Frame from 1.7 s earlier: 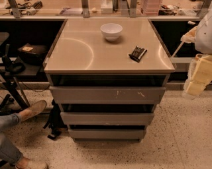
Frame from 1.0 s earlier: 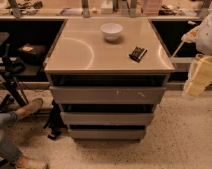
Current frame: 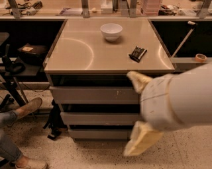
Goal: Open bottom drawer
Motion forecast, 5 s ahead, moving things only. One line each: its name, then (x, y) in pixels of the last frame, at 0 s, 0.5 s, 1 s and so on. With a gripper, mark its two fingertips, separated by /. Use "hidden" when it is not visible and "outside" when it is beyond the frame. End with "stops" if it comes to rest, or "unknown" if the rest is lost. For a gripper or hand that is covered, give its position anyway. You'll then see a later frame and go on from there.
robot gripper: (128, 74)/(125, 154) (109, 104)/(108, 162) (91, 135)/(90, 168) (119, 136)/(113, 168) (147, 137)/(136, 168) (166, 138)/(151, 168) (160, 138)/(144, 168) (152, 137)/(134, 168) (153, 136)/(135, 168) (159, 135)/(140, 165) (165, 134)/(145, 163)

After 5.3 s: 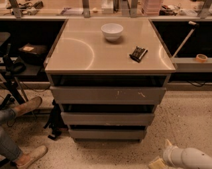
robot gripper: (166, 139)/(149, 167) (161, 141)/(146, 167) (153, 141)/(139, 167) (148, 140)/(134, 165) (143, 139)/(130, 162) (139, 134)/(125, 156) (138, 132)/(124, 154) (134, 131)/(119, 153) (129, 130)/(115, 152) (127, 129)/(113, 151) (127, 129)/(112, 151)

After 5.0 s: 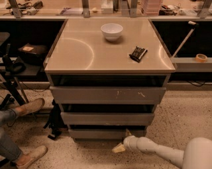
robot gripper: (127, 129)/(112, 151) (128, 129)/(113, 150) (128, 128)/(112, 149) (125, 127)/(110, 148) (118, 125)/(104, 144) (118, 125)/(103, 143) (116, 125)/(101, 143) (115, 126)/(105, 140) (112, 127)/(106, 137) (109, 128)/(106, 136) (109, 130)/(106, 137)

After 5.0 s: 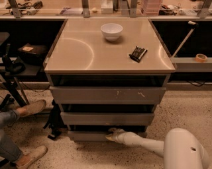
gray drawer: (107, 134) (107, 135) (107, 136) (108, 137) (108, 138) (108, 139) (108, 140) (107, 140) (107, 138) stops
robot gripper: (109, 130)/(106, 137) (108, 132)/(105, 138) (108, 134)/(104, 140) (107, 136)/(104, 143) (107, 138)/(104, 145) (107, 140)/(104, 146) (107, 141)/(104, 148) (109, 143)/(106, 149) (113, 145)/(112, 148) (113, 149)/(112, 152) (113, 150)/(112, 152)

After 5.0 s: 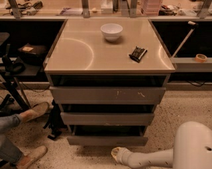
robot gripper: (113, 150)/(112, 152) (117, 143)/(109, 160) (122, 139)/(107, 166) (123, 131)/(109, 157) (124, 127)/(109, 153) (125, 127)/(111, 152) (128, 126)/(113, 149) (127, 126)/(112, 148) (127, 127)/(113, 147) (128, 128)/(115, 147) (129, 130)/(117, 146)

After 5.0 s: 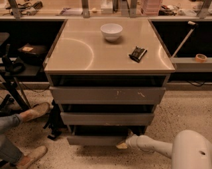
gray drawer: (107, 136) (107, 137) (107, 137) (107, 138) (107, 139) (107, 139) (107, 141) (107, 141) (107, 142) (107, 143) (107, 144)
robot gripper: (129, 130)/(117, 146) (126, 132)/(117, 145) (124, 135)/(118, 144) (123, 136)/(118, 146) (123, 138)/(118, 147) (123, 140)/(118, 149) (123, 142)/(117, 152) (123, 143)/(117, 152) (123, 144)/(117, 154) (123, 147)/(117, 156) (123, 149)/(117, 159)

